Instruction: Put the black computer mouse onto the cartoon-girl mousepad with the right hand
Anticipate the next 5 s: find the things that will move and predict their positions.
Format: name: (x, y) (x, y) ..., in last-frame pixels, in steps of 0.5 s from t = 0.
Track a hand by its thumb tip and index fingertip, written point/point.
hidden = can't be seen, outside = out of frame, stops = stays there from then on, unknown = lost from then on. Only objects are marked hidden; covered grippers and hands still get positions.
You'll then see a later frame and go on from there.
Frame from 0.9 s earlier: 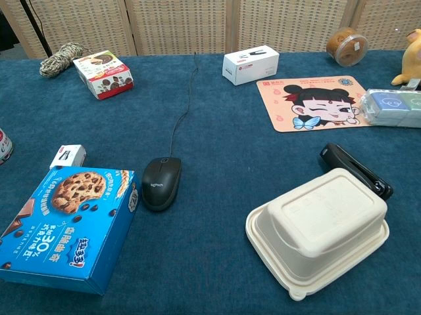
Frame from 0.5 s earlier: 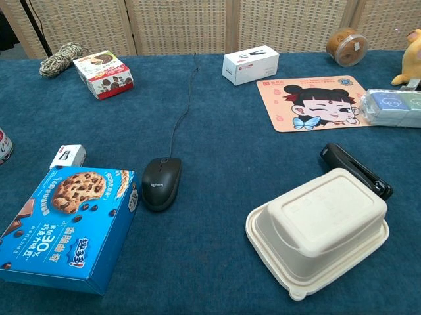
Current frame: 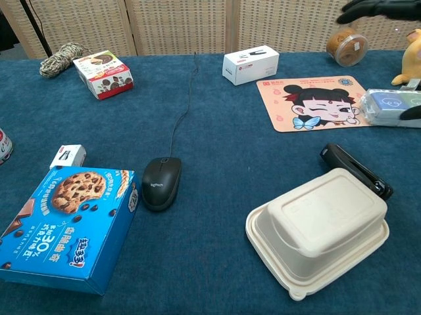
black computer mouse: (161, 183) (161, 183) (161, 183) (161, 183) (161, 183) (161, 183) (163, 183) (178, 182) (184, 167) (233, 117) (306, 86)
five-fingered robot hand: (401, 117)/(338, 21) (259, 173)/(172, 110) (228, 182)/(148, 135) (214, 188)/(140, 155) (206, 190)/(132, 161) (202, 193)/(129, 166) (201, 198)/(137, 177) (199, 199)/(160, 185) (201, 188)/(166, 172) (249, 134)/(216, 121) (322, 96)/(291, 91)

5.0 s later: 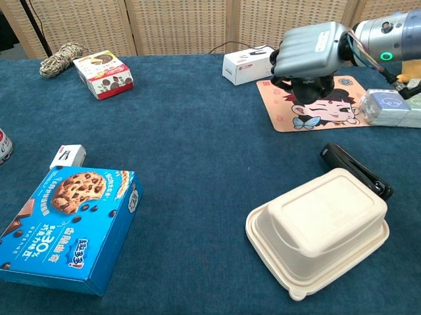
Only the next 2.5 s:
black computer mouse: (306, 86) (316, 93) (325, 98) stops
five-fingered robot hand: (322, 96)/(291, 91) (334, 103)/(303, 97) (343, 107)/(311, 102) (349, 101)/(296, 100) (343, 85)/(284, 79) (357, 63)/(295, 20)

